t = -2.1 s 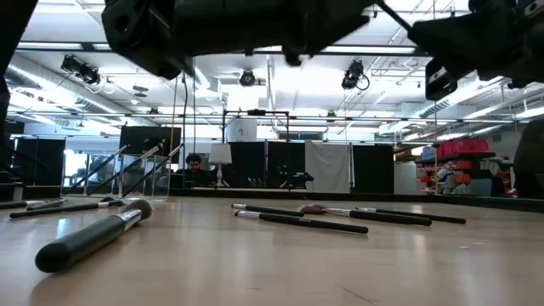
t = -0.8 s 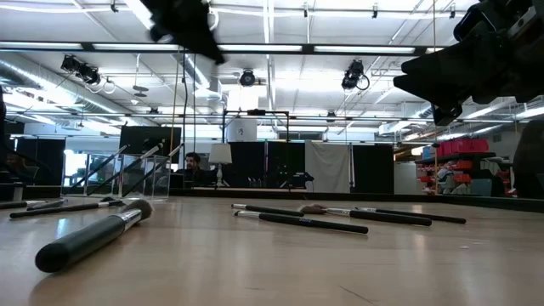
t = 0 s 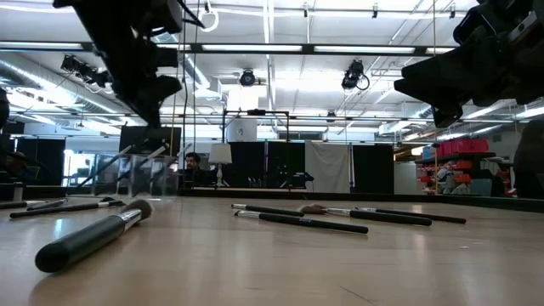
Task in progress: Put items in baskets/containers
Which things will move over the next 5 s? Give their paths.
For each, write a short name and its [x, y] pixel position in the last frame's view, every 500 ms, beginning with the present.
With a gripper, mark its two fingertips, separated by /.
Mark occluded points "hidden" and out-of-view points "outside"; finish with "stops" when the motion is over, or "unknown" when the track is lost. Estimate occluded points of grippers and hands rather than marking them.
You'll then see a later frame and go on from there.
thin black makeup brush: [144, 139] [157, 129] [164, 138] [167, 144] [171, 160] [176, 165] stops
thin black makeup brush: [410, 215] [410, 215] [410, 215] [410, 215] [410, 215] [410, 215] [410, 215] [411, 215] [409, 214] [403, 120] [393, 36]
robot's left gripper: [157, 125]/[159, 125] [172, 112]/[174, 113] [181, 116]/[183, 116] [177, 131]/[179, 132] [173, 142]/[180, 143] [188, 124]/[195, 125] [231, 94]/[239, 91] [265, 132]/[276, 131] [278, 122]/[289, 120] [289, 122]/[298, 121] [347, 46]/[354, 35]
robot's right gripper: [401, 75]/[394, 86] [401, 75]/[394, 86] [401, 76]/[395, 87] [401, 76]/[395, 86] [401, 77]/[395, 87] [402, 86]/[395, 95] [396, 165]/[393, 168] [404, 225]/[404, 221] [403, 226]/[403, 226] [387, 149]/[387, 149] [404, 5]/[404, 5]

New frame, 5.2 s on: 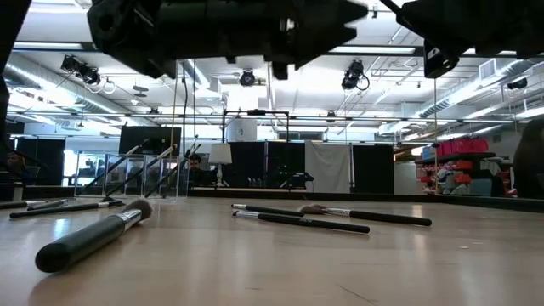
thin black makeup brush: [388, 3] [383, 8] [380, 25] [310, 37] [189, 80] [147, 128] [141, 153] [138, 170] stops
robot's left gripper: [357, 29]/[367, 8] outside outside [310, 11]/[311, 10] [175, 79]/[176, 80] [157, 120]/[158, 120] [152, 141]/[154, 142] [152, 144]/[158, 147] [180, 113]/[188, 114] [262, 85]/[271, 82] [282, 103]/[293, 101]
robot's right gripper: [402, 15]/[401, 15] [399, 10]/[398, 11] [399, 11]/[398, 12] [398, 65]/[392, 72] [396, 66]/[390, 75] [391, 69]/[386, 78] [392, 70]/[386, 79] [392, 70]/[386, 80] [394, 93]/[389, 100] [376, 163]/[371, 168] [363, 214]/[360, 211]

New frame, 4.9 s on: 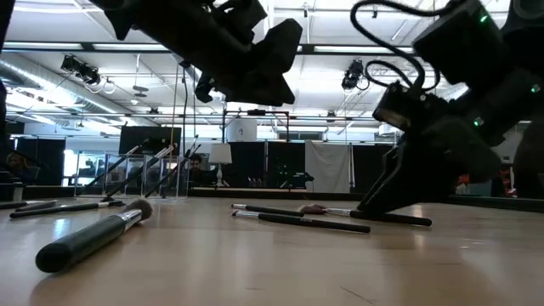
fluffy blush brush: [366, 215] [368, 212] [378, 192] [394, 164] hidden hidden hidden [339, 38] [176, 80] [123, 91] [107, 125]
robot's left gripper: [282, 103]/[293, 101] [283, 102]/[294, 100] [283, 102]/[294, 100] [321, 74]/[329, 70] [383, 11]/outside outside outside [345, 20]/[348, 19] [187, 77]/[189, 78] [126, 87]/[128, 88] [113, 124]/[115, 124]
robot's right gripper: [362, 210]/[358, 207] [378, 229]/[375, 224] [380, 218]/[380, 217] [424, 73]/[423, 73] outside outside outside [405, 40]/[392, 55] [407, 54]/[393, 69] stops

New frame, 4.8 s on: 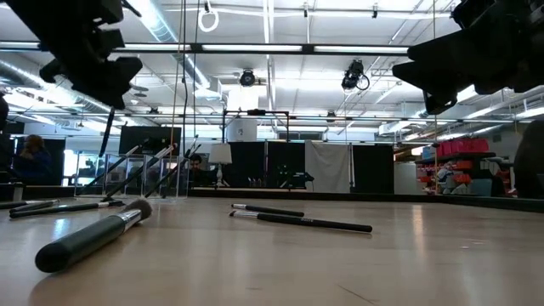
fluffy blush brush: [112, 113] [99, 142] [98, 153] [104, 161] stops
robot's left gripper: [120, 107]/[122, 107] [107, 136]/[110, 137] [105, 147]/[109, 147] [107, 136]/[120, 138] [176, 70]/[183, 64] [220, 88]/[224, 83] [228, 129]/[233, 122] [133, 201]/[142, 194] [99, 176]/[112, 176] [93, 199]/[104, 201] [86, 215]/[99, 216]
robot's right gripper: [407, 57]/[393, 72] [407, 57]/[393, 72] [407, 57]/[393, 72] [407, 57]/[393, 72] [407, 61]/[393, 76] [407, 67]/[394, 81] [407, 68]/[394, 82] [406, 70]/[393, 84] [400, 74]/[388, 88] [400, 79]/[389, 92] [400, 79]/[389, 91]

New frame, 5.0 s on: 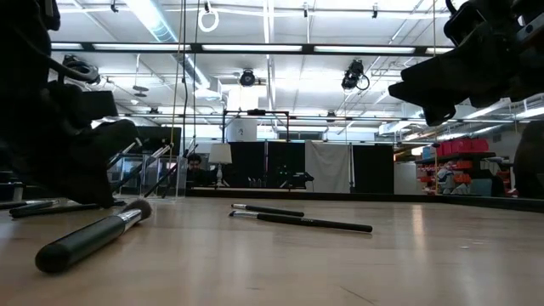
black fan brush: [70, 208] [65, 207] [68, 208] [68, 210] [71, 210] [75, 210] [81, 208] [130, 179] [238, 113] [279, 82] [287, 76]
robot's left gripper: [86, 215]/[99, 216] [87, 218]/[88, 218] [117, 201]/[118, 201] [144, 184]/[147, 184] [99, 203]/[114, 211] [88, 225]/[92, 227] [99, 214]/[100, 214] [163, 185]/[164, 186] [266, 106]/[267, 106] [308, 69]/[309, 69] [308, 68]/[309, 68]
robot's right gripper: [400, 79]/[389, 91] [400, 78]/[389, 91] [400, 78]/[389, 91] [400, 78]/[389, 91] [400, 79]/[389, 92] [400, 79]/[389, 92] [400, 79]/[389, 92] [400, 79]/[389, 92] [390, 96]/[382, 111] [356, 84]/[350, 105] [333, 50]/[331, 70]

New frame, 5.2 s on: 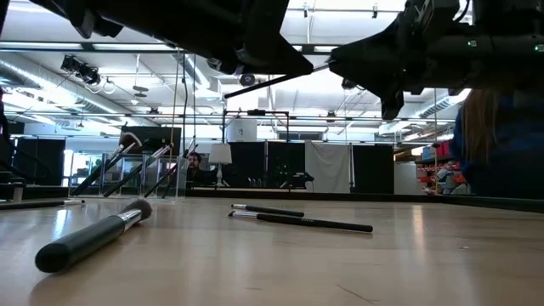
black fan brush: [287, 76] [307, 105] [271, 103] [235, 102] [177, 106] [140, 124] [130, 144] [127, 159] [128, 167] stops
robot's left gripper: [308, 69]/[309, 69] [313, 98]/[323, 96] [321, 114]/[327, 112] [290, 98]/[291, 98] [180, 97]/[182, 96] [148, 109]/[150, 109] [148, 135]/[150, 135] [150, 143]/[153, 143] [162, 132]/[171, 131] [195, 72]/[193, 67] [57, 175]/[58, 176]
robot's right gripper: [332, 56]/[331, 67] [335, 73]/[335, 73] [330, 80]/[329, 81] [336, 92]/[335, 97] [355, 84]/[353, 93] stops

